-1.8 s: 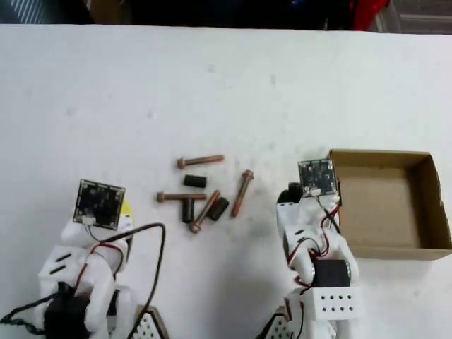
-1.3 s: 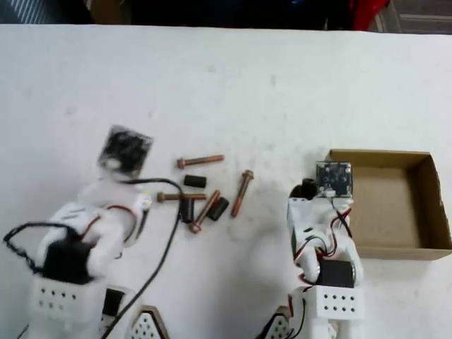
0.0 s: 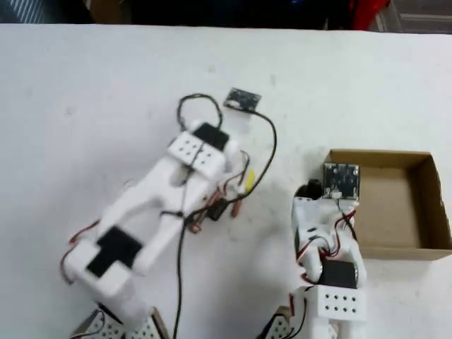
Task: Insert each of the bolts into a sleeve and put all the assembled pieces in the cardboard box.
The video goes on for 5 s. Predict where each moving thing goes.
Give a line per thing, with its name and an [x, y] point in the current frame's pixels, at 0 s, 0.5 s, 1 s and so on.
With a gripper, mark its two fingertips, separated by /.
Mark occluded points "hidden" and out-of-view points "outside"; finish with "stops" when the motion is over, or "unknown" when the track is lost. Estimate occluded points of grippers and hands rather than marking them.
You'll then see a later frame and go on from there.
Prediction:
copper-colored bolt: [242, 193] [242, 193] [241, 193] [238, 193] [237, 192] [236, 192] [233, 192] [230, 191] [225, 182] [203, 167] hidden
black sleeve: [314, 189] [314, 190] [314, 190] [314, 190] [314, 190] [314, 190] [314, 190] [314, 190] [313, 187] [286, 183] [249, 176]
left gripper: [230, 169]/[251, 174] [233, 172]/[255, 176] [236, 175]/[260, 178] [235, 177]/[258, 179] [233, 179]/[254, 181] [231, 180]/[250, 183] [230, 180]/[245, 184] [229, 179]/[239, 183] [225, 166]/[235, 170] [208, 150]/[219, 154] [186, 134]/[198, 138]
right gripper: [305, 187]/[322, 189] [305, 187]/[322, 189] [305, 188]/[321, 189] [305, 188]/[321, 189] [305, 188]/[321, 189] [305, 188]/[321, 189] [305, 188]/[321, 189] [305, 188]/[321, 189] [304, 185]/[321, 186] [277, 183]/[294, 181] [241, 176]/[256, 170]

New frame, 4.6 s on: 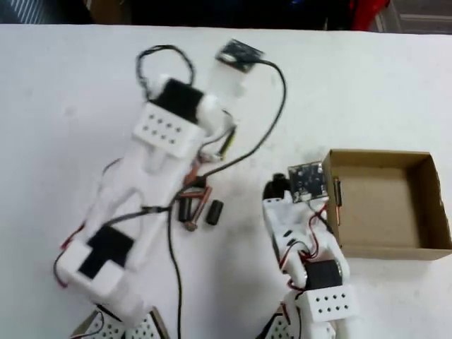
copper-colored bolt: [198, 164] hidden hidden [182, 119] [202, 129] [214, 140] [214, 152] [215, 164] [228, 169] [261, 163] [294, 157]
black sleeve: [280, 183] [242, 174] [226, 173] [210, 173] [213, 177] [215, 180] [215, 180] [215, 181] [228, 178] [261, 172] [293, 166]
left gripper: [204, 146]/[215, 150] [182, 131]/[194, 135] [178, 123]/[193, 126] [175, 115]/[192, 118] [195, 124]/[212, 129] [206, 133]/[226, 140] [205, 141]/[231, 152] [204, 150]/[235, 164] [192, 156]/[222, 170] [164, 157]/[185, 166] [137, 159]/[147, 162]
right gripper: [271, 183]/[287, 180] [233, 174]/[249, 168] [218, 174]/[233, 167] [202, 174]/[218, 165] [205, 177]/[221, 167] [207, 179]/[223, 168] [207, 179]/[223, 168] [207, 179]/[223, 169] [220, 176]/[237, 167] [251, 168]/[270, 163] [283, 160]/[304, 158]

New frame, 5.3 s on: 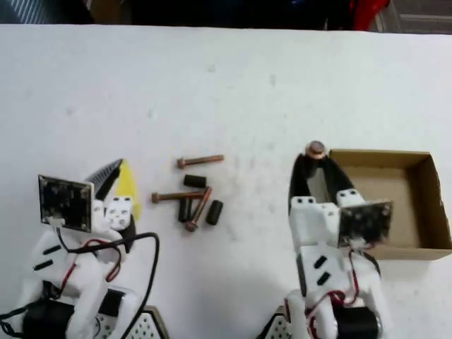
copper-colored bolt: [314, 154] [323, 142] hidden hidden hidden hidden [348, 203] stops
black sleeve: [313, 162] [323, 145] hidden [346, 193] hidden hidden [347, 194] stops
left gripper: [120, 160]/[124, 160] [100, 172]/[103, 172] [107, 182]/[111, 182] [113, 191]/[117, 191] [113, 195]/[117, 195] [114, 199]/[118, 199] [94, 205]/[99, 204] [78, 210]/[83, 209] stops
right gripper: [302, 155]/[324, 155] [314, 141]/[334, 141] [360, 174]/[377, 177] [342, 192]/[357, 196] [324, 191]/[342, 191] [305, 190]/[327, 186] [247, 198]/[270, 189] [212, 216]/[235, 204] [205, 218]/[228, 209] [209, 219]/[230, 211] [216, 213]/[234, 217]

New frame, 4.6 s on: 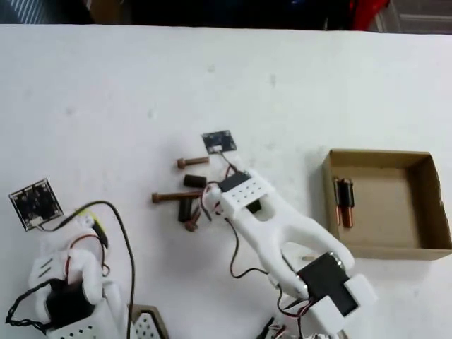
black sleeve: hidden hidden hidden hidden hidden hidden hidden hidden [261, 196] [266, 196] [274, 197]
left gripper: [78, 210]/[83, 209] [78, 210]/[83, 209] [69, 208]/[74, 206] [67, 208]/[72, 206] [67, 208]/[72, 206] [67, 208]/[72, 206] [73, 206]/[78, 204] [87, 198]/[92, 197] [90, 192]/[94, 191] [97, 194]/[104, 193] [112, 199]/[126, 198]
right gripper: [210, 219]/[230, 211] [218, 212]/[235, 219] [224, 208]/[238, 220] [225, 209]/[239, 220] [226, 210]/[239, 221] [228, 210]/[240, 221] [236, 207]/[248, 217] [250, 202]/[265, 204] [253, 199]/[269, 196] [258, 197]/[274, 192] [266, 197]/[282, 193]

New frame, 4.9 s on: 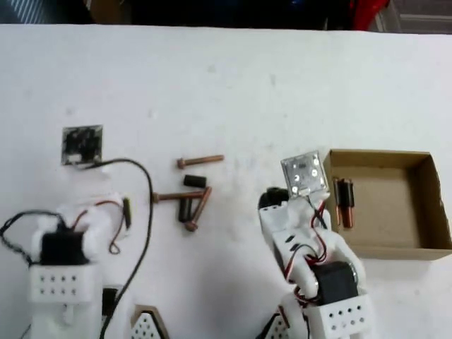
copper-colored bolt: [177, 196] hidden hidden hidden [176, 193] [170, 200] [167, 203] stops
copper-colored bolt: [199, 209] [199, 209] [199, 209] [199, 209] [199, 210] [199, 216] stops
black sleeve: [185, 210] [185, 210] [185, 210] [185, 210] [181, 217] [162, 255] [153, 271] stops
black sleeve: [195, 182] [195, 182] [195, 180] [197, 175] stops
left gripper: [106, 198]/[117, 198] [134, 202]/[162, 197] [157, 205]/[197, 195] [156, 201]/[193, 187] [155, 198]/[188, 181] [155, 197]/[179, 186] [155, 196]/[176, 188] [155, 195]/[175, 189] [156, 200]/[177, 196] [151, 200]/[169, 197] [151, 199]/[167, 196]

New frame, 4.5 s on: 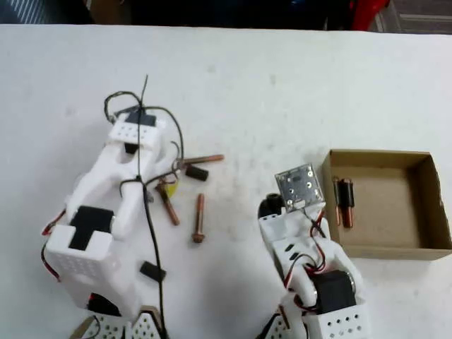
copper-colored bolt: [167, 203] [165, 203] [163, 203] [161, 201] [158, 187] [159, 183] [161, 181] [157, 165] [149, 145] [149, 140] [167, 143]
black sleeve: [273, 203] [273, 203] [273, 203] [273, 203] [273, 204] [259, 197] [242, 189] [219, 186] [205, 184] stops
left gripper: [151, 200]/[169, 197] [151, 199]/[167, 196] [151, 199]/[165, 196] [151, 196]/[163, 193] [149, 183]/[161, 180] [151, 174]/[163, 173] [153, 167]/[166, 166] [149, 151]/[164, 152] [141, 141]/[158, 141] [141, 137]/[161, 137] [159, 139]/[179, 140]
right gripper: [265, 202]/[282, 198] [265, 202]/[282, 198] [265, 202]/[282, 198] [265, 202]/[282, 199] [265, 203]/[282, 200] [250, 196]/[267, 191] [232, 187]/[249, 180] [210, 185]/[226, 176] [196, 182]/[212, 173] stops

